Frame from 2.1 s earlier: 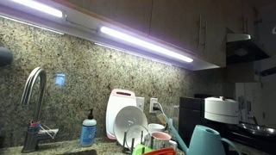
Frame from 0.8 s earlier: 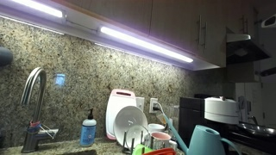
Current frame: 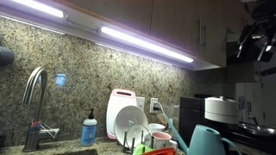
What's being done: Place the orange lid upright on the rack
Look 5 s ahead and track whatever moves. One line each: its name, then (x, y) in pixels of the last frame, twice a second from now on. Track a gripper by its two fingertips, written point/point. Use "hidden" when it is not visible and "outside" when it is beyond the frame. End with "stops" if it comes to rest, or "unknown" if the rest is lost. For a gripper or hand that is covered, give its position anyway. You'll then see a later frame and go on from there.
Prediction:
gripper: (240, 58)/(260, 61) (219, 59)/(241, 64) (213, 82)/(238, 92) (213, 85)/(238, 96) (205, 105)/(243, 123) (181, 119)/(217, 141) (161, 123)/(188, 145) (154, 137)/outside (150, 140)/outside (151, 145)/outside (154, 149)/(157, 153)

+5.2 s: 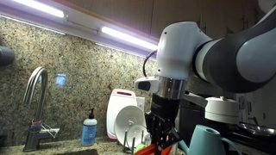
orange square lid: (150, 153) (137, 151) (127, 137) (125, 130) (128, 132) (133, 139) (138, 143) (145, 146) (148, 147) (151, 147) (153, 147)
gripper: (153, 149)/(157, 153) (145, 137)/(146, 140) (139, 125)/(139, 127) (142, 119)/(143, 120) (142, 121)/(142, 123) (145, 130)/(145, 132) (149, 134)/(149, 135) (158, 137)/(157, 138) (161, 138)/(160, 139) (167, 141)/(167, 143) (168, 142)/(168, 144)

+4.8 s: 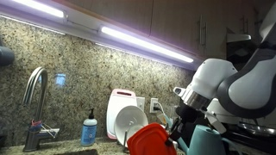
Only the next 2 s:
gripper: (168, 141)/(168, 144) (176, 148)/(175, 153) (179, 143)/outside (170, 140)/(168, 153) (155, 124)/(155, 134)

